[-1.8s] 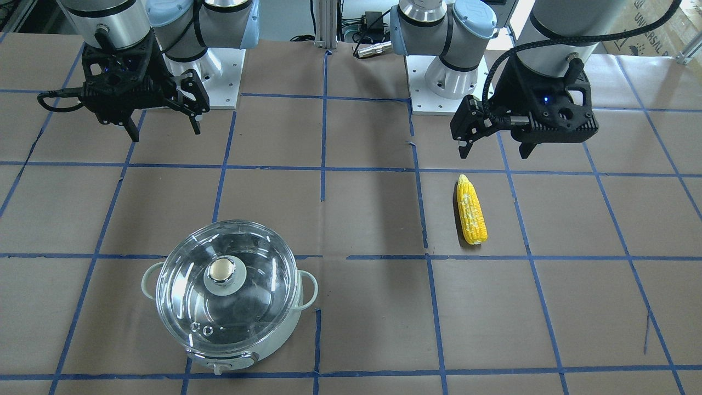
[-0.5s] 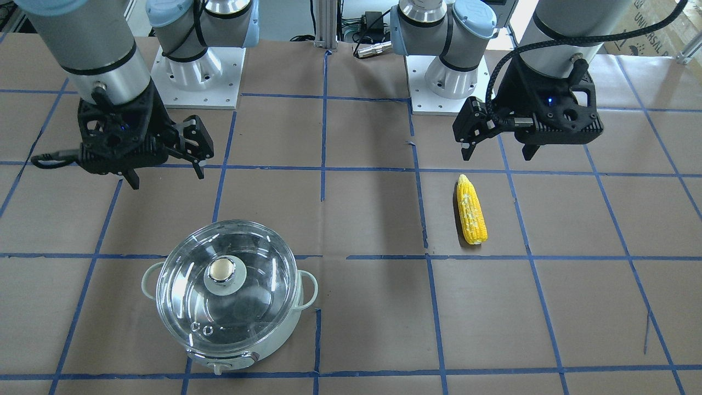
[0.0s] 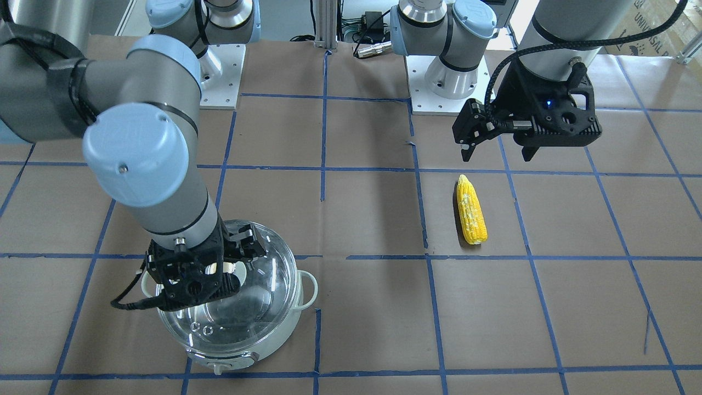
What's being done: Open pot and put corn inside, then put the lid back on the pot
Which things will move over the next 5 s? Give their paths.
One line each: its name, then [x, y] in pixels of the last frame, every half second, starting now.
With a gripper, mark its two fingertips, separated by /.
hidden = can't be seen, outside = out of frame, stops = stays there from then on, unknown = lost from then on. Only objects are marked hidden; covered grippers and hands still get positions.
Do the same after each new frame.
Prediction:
glass pot lid: [227, 284] [227, 284] [227, 284] [227, 284] [226, 282] [226, 279] [225, 277] [197, 212] [163, 150] [161, 139] [164, 136]
yellow corn cob: [472, 211] [472, 211] [472, 211] [472, 211] [472, 211] [472, 211] [472, 211] [472, 211] [472, 211] [470, 211] [442, 218]
robot's left gripper: [522, 158]/[466, 158] [520, 160]/[465, 160] [520, 161]/[464, 161] [521, 160]/[465, 160] [522, 160]/[467, 160] [515, 192]/[465, 189] [511, 207]/[468, 205] [496, 224]/[457, 221] [491, 224]/[455, 222] [482, 225]/[458, 224] [453, 234]/[441, 234]
robot's right gripper: [248, 266]/[191, 281] [251, 282]/[198, 297] [248, 278]/[200, 290] [241, 272]/[198, 282] [240, 271]/[203, 281] [240, 272]/[206, 281] [235, 264]/[206, 272] [211, 199]/[178, 207] [174, 128]/[139, 133] [171, 118]/[138, 123] [175, 115]/[142, 119]

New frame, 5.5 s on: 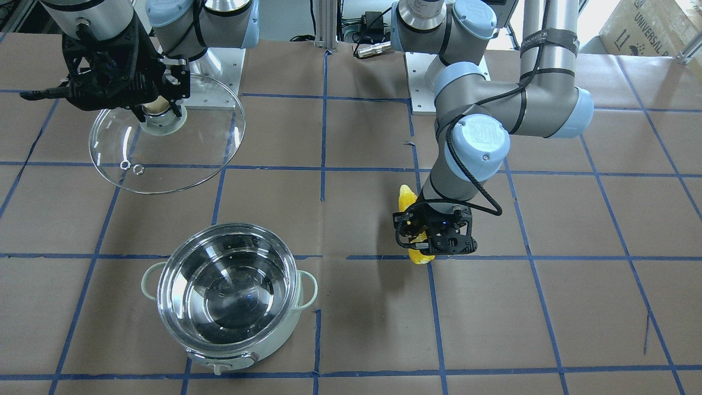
glass pot lid: [167, 134] [154, 135] [145, 137] [141, 137] [141, 137] [147, 148] [166, 181] [185, 215] [204, 249] [219, 277] [221, 277]
yellow corn cob: [415, 226] [324, 248] [270, 264] [253, 277] [249, 289] [229, 298] stops
robot's left gripper: [394, 243]/[382, 244] [317, 258]/[303, 257] [269, 282]/[255, 280] [253, 294]/[239, 292] [261, 305]/[227, 301] [293, 304]/[239, 297] [400, 256]/[346, 249] [499, 169]/[445, 169] [511, 156]/[457, 155] [515, 171]/[460, 170] [514, 172]/[459, 172]
robot's right gripper: [177, 115]/[145, 119] [164, 118]/[132, 121] [152, 119]/[120, 122] [149, 119]/[117, 122] [149, 119]/[117, 122] [149, 119]/[117, 122] [158, 139]/[125, 143] [200, 205]/[167, 213] [221, 249]/[190, 257] [231, 267]/[202, 276] [233, 269]/[204, 278]

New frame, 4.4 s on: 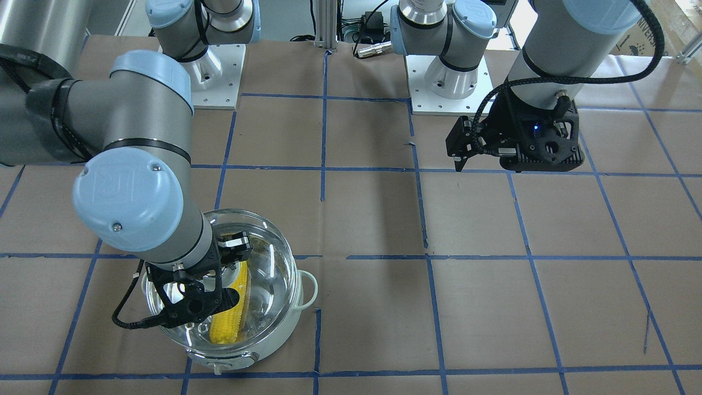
robot's right gripper: [230, 265]/[201, 274] [233, 269]/[204, 278] [234, 268]/[206, 277] [234, 268]/[206, 278] [235, 268]/[207, 277] [235, 271]/[207, 280] [237, 270]/[203, 281] [241, 269]/[196, 283] [213, 233]/[160, 247] [186, 165]/[132, 177] [185, 145]/[134, 154]

